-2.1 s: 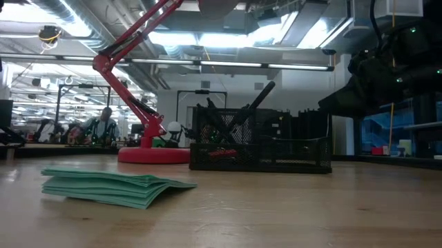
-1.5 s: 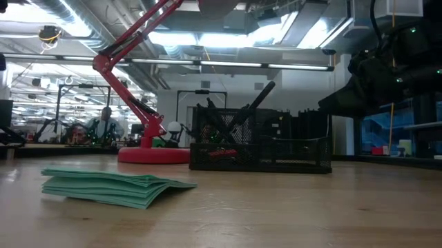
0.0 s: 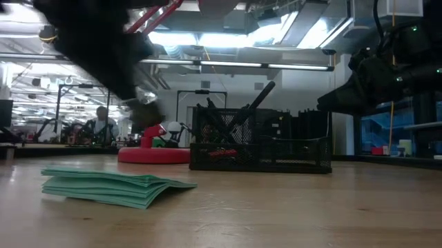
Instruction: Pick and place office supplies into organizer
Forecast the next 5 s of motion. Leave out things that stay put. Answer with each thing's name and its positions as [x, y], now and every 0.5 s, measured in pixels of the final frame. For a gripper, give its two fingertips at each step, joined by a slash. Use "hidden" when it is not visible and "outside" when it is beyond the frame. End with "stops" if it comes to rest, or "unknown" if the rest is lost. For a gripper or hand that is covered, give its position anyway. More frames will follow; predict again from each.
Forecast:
black binder clip: [145, 114] [253, 83] [240, 119] [233, 130] [228, 135] stops
robot's left gripper: [142, 105]/[142, 105] [242, 78]/[242, 78] [232, 111]/[232, 111] [224, 125]/[224, 125] [216, 136]/[216, 136] [217, 136]/[218, 136] [218, 122]/[219, 123] [193, 111]/[192, 110] [129, 122]/[129, 111] [81, 113]/[79, 99] [26, 116]/[18, 104]

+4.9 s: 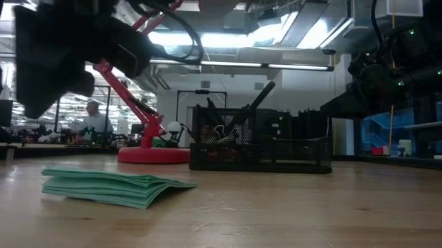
light blue pen: hidden hidden hidden hidden hidden hidden hidden hidden [72, 99] [142, 65] [200, 48]
robot's left gripper: [34, 116]/[26, 103] outside outside outside outside outside outside outside [106, 82]/[106, 81] [184, 6]/[184, 4] outside

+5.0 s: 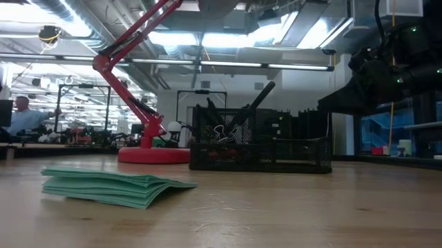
light blue pen: [200, 48] [224, 39] [224, 73] [214, 96] [204, 112] [202, 110] stops
robot's left gripper: outside outside [224, 22]/[224, 21] [213, 50]/[213, 49] [205, 70]/[206, 69] [204, 72]/[207, 71] [210, 57]/[215, 54] [224, 26]/[224, 20] [206, 6]/outside [155, 56]/[141, 48] [128, 111]/[109, 114]
robot's right gripper: [315, 105]/[313, 109] [315, 106]/[313, 109] [315, 107]/[314, 110] [315, 107]/[314, 110] [315, 106]/[314, 110] [315, 106]/[314, 110] [315, 106]/[314, 110] [315, 106]/[314, 110] [315, 105]/[313, 109] [313, 96]/[311, 101] [328, 40]/[315, 48]

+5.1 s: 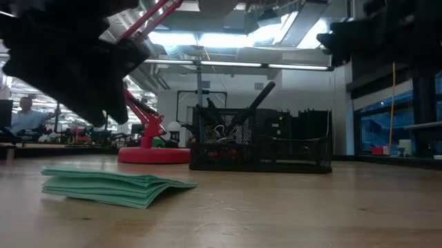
green sticky note pad: [117, 187] [114, 187] [119, 187] [126, 187] [160, 187] [181, 187] [189, 185] [191, 173] [190, 154] [193, 154] [195, 157]
robot's left gripper: [126, 118]/[107, 121] [115, 156]/[92, 161] [115, 163]/[92, 169] [121, 161]/[100, 167] [144, 180]/[130, 187] [157, 181]/[147, 186] [159, 181]/[153, 185] [168, 178]/[163, 182] stops
robot's right gripper: [328, 31]/[314, 40] [314, 10]/[302, 18] [285, 34]/[272, 35] [279, 80]/[257, 67] [257, 145]/[231, 123] [263, 191]/[230, 162] [250, 196]/[219, 164] [230, 187]/[204, 157] [199, 150]/[181, 122] [189, 144]/[178, 123] [214, 177]/[198, 155]

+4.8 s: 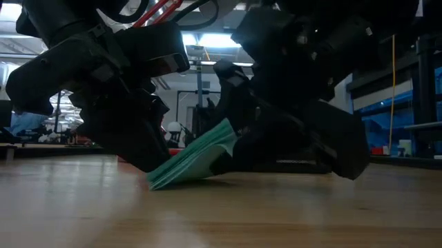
green sticky note pad: [195, 157] [195, 158] [195, 156] [208, 137] [243, 90] [267, 76] [275, 95] [284, 114] [288, 127] [287, 132] [285, 133]
robot's left gripper: [169, 177]/[165, 181] [169, 178]/[165, 181] [168, 178]/[164, 181] [161, 172]/[155, 174] [154, 165]/[148, 167] [159, 161]/[153, 164] [168, 84]/[160, 78] [113, 30]/[102, 22] [112, 20]/[101, 12] [106, 12]/[96, 4] [114, 32]/[105, 25]
robot's right gripper: [210, 173]/[194, 151] [213, 172]/[201, 158] [210, 168]/[206, 162] [210, 161]/[210, 160] [252, 103]/[251, 103] [274, 72]/[274, 72] [279, 109]/[279, 109] [287, 120]/[287, 119] [286, 128]/[286, 128] [280, 135]/[279, 135] [279, 137]/[278, 136]

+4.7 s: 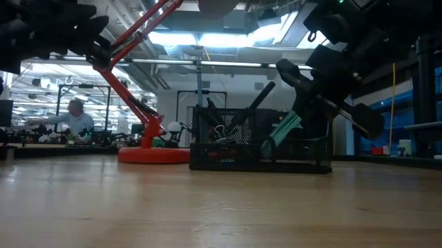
green sticky note pad: [285, 132] [284, 133] [283, 134] [284, 138] [284, 143] [285, 146] [285, 151] [286, 163] stops
robot's left gripper: [108, 20]/[99, 12] [114, 32]/[105, 26] [114, 37]/[105, 32] [114, 38]/[105, 32] [114, 38]/[105, 33] [114, 39]/[105, 33] [114, 40]/[105, 35] [114, 40]/[105, 35] [112, 32]/[104, 25] [115, 31]/[108, 25] [111, 25]/[105, 19]
robot's right gripper: [281, 136]/[280, 135] [279, 139]/[279, 138] [276, 135]/[275, 134] [279, 138]/[273, 132] [283, 143]/[276, 137] [287, 144]/[280, 139] [297, 142]/[290, 138] [304, 140]/[297, 137] [298, 96]/[295, 96] [318, 79]/[317, 80] [329, 73]/[328, 74]

